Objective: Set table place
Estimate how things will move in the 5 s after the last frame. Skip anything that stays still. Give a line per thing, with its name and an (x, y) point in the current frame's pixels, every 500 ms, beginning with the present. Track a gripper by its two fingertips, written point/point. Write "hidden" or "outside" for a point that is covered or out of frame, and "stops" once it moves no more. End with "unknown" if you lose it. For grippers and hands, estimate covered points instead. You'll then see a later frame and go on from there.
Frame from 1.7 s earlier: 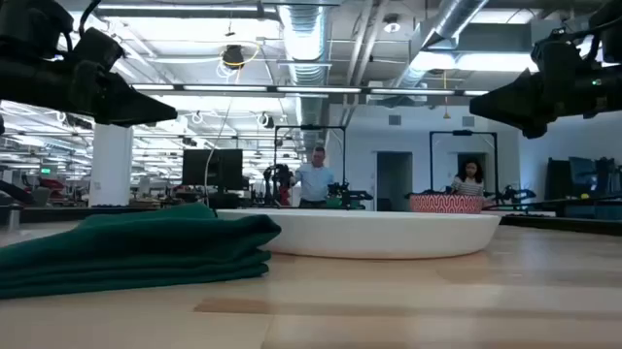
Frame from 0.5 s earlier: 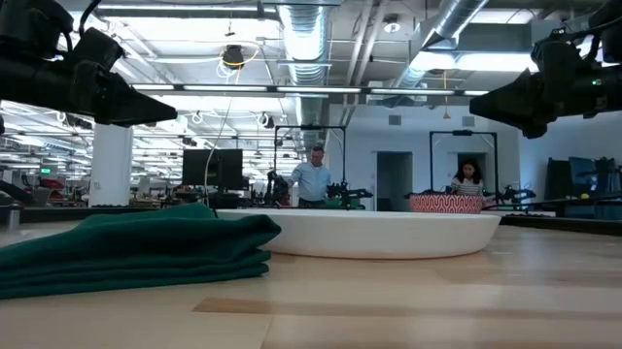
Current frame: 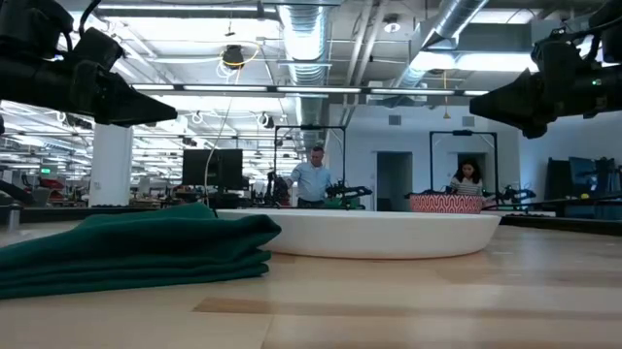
red and white patterned bowl: (445, 212) (445, 212) (445, 212) (445, 212) (445, 212) (445, 212) (445, 212) (445, 212) (445, 212) (445, 212) (436, 201)
robot's right gripper: (470, 105)/(470, 111) (470, 105)/(470, 111) (470, 105)/(470, 111) (470, 105)/(470, 111) (471, 70)/(472, 78) (463, 55)/(468, 64) (459, 134)/(470, 138) (461, 180)/(472, 181) (464, 196)/(476, 197) (470, 215)/(476, 214) (463, 197)/(465, 198)

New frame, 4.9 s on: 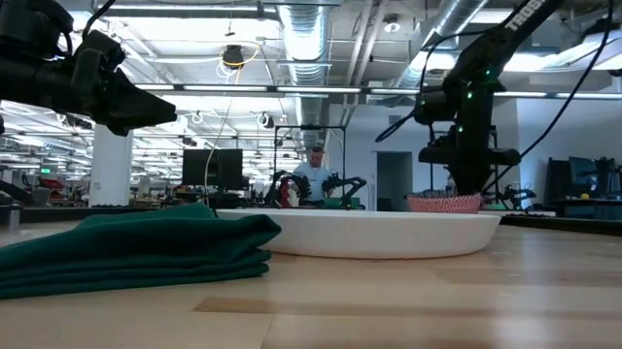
red and white patterned bowl: (444, 212) (402, 158) (360, 104) (346, 169) (352, 198) stops
robot's right gripper: (466, 207)/(469, 207) (424, 138)/(426, 139) (365, 103)/(367, 105) (355, 176)/(357, 177) (362, 198)/(363, 199) (376, 199)/(379, 201) (379, 199)/(382, 201) (373, 197)/(376, 199) (372, 197)/(375, 199) (374, 187)/(380, 195) (380, 83)/(385, 101)

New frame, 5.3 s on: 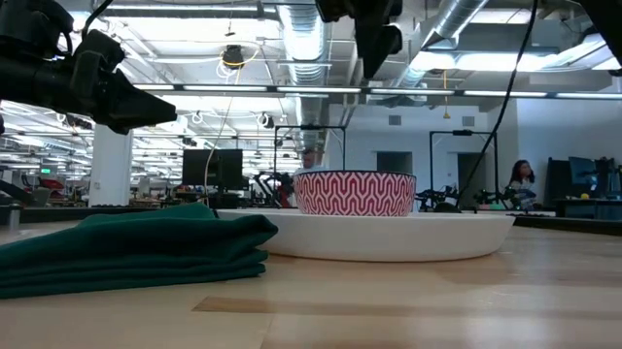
robot's left gripper: (175, 119)/(173, 114) (175, 119)/(173, 114) (175, 120)/(174, 113) (160, 117)/(165, 112) (171, 121)/(177, 118) (169, 122)/(176, 120) (171, 123)/(178, 120) (182, 137)/(191, 135) (179, 160)/(187, 161) (170, 196)/(178, 196) (165, 197)/(172, 198)
robot's right gripper: (364, 57)/(370, 79) (363, 58)/(367, 79) (289, 42)/(299, 65) (282, 52)/(292, 71) (287, 68)/(296, 84) (323, 6)/(330, 23) (385, 25)/(389, 45) (408, 36)/(407, 60) (409, 42)/(408, 66) (411, 46)/(409, 70) (412, 50)/(410, 74)

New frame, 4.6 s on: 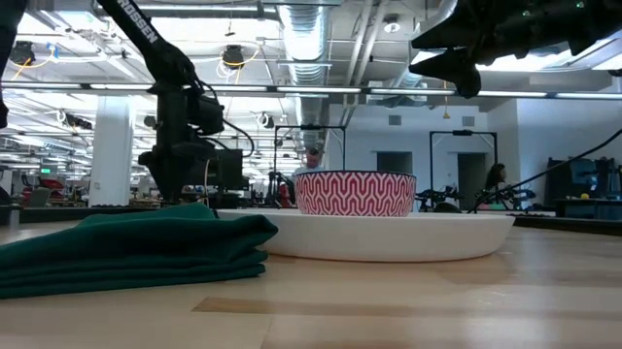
teal-handled fork: hidden hidden hidden hidden hidden (218, 193) (302, 126) (365, 90) (377, 84) stops
robot's left gripper: (166, 197)/(174, 197) (168, 198)/(175, 197) (164, 210)/(172, 210) (156, 214)/(161, 214) (168, 210)/(168, 210) (215, 183)/(215, 183) (294, 115)/(294, 115) (338, 75)/(338, 75) (348, 69)/(348, 69) stops
robot's right gripper: (411, 46)/(409, 70) (413, 51)/(411, 75) (414, 55)/(412, 79) (415, 58)/(413, 81) (415, 59)/(413, 82) (416, 64)/(414, 86) (411, 53)/(410, 76) (408, 66)/(410, 93) (397, 82)/(399, 111) (396, 96)/(396, 99) (398, 96)/(398, 97)

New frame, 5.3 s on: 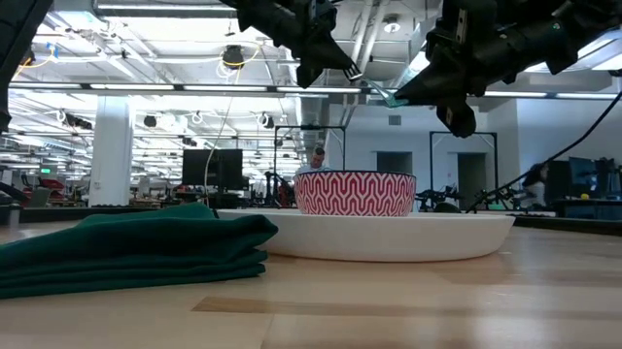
teal-handled fork: (375, 86) (375, 87) (377, 84) (373, 81) (387, 86) (439, 110) (494, 148) (529, 195) (539, 218) stops
robot's left gripper: (347, 69)/(348, 69) (347, 70)/(347, 70) (349, 68)/(349, 63) (340, 60)/(340, 53) (315, 58)/(315, 54) (285, 111)/(286, 107) (282, 125)/(282, 122) stops
robot's right gripper: (397, 95)/(397, 96) (397, 96)/(397, 97) (398, 96)/(398, 97) (395, 97)/(395, 97) (410, 101)/(410, 101) (483, 90)/(483, 90) (529, 132)/(529, 132) (566, 182)/(566, 182) (566, 210)/(566, 210) (578, 216)/(578, 216) (577, 224)/(586, 232)

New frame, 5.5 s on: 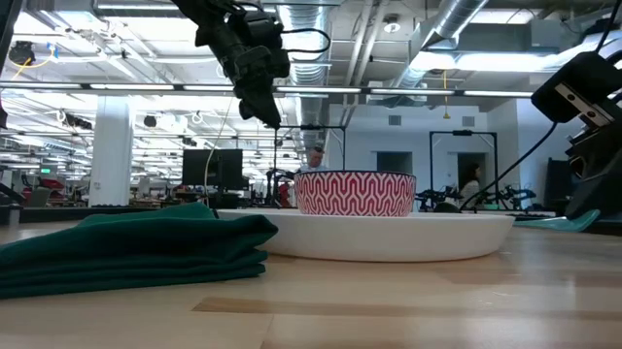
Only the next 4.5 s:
teal-handled fork: (539, 223) (541, 225) (544, 230) (550, 247) stops
robot's left gripper: (276, 127)/(277, 123) (276, 127)/(277, 123) (276, 127)/(277, 123) (276, 127)/(277, 124) (288, 100)/(288, 96) (254, 32)/(254, 27) (230, 50)/(228, 44) (224, 73)/(222, 66) (223, 70)/(220, 64) (224, 75)/(221, 69)
robot's right gripper: (580, 225)/(588, 232) (577, 224)/(590, 234) (572, 222)/(593, 239) (566, 218)/(600, 246) (513, 177)/(528, 199) (482, 58)/(480, 79) (508, 44)/(507, 64) outside outside outside

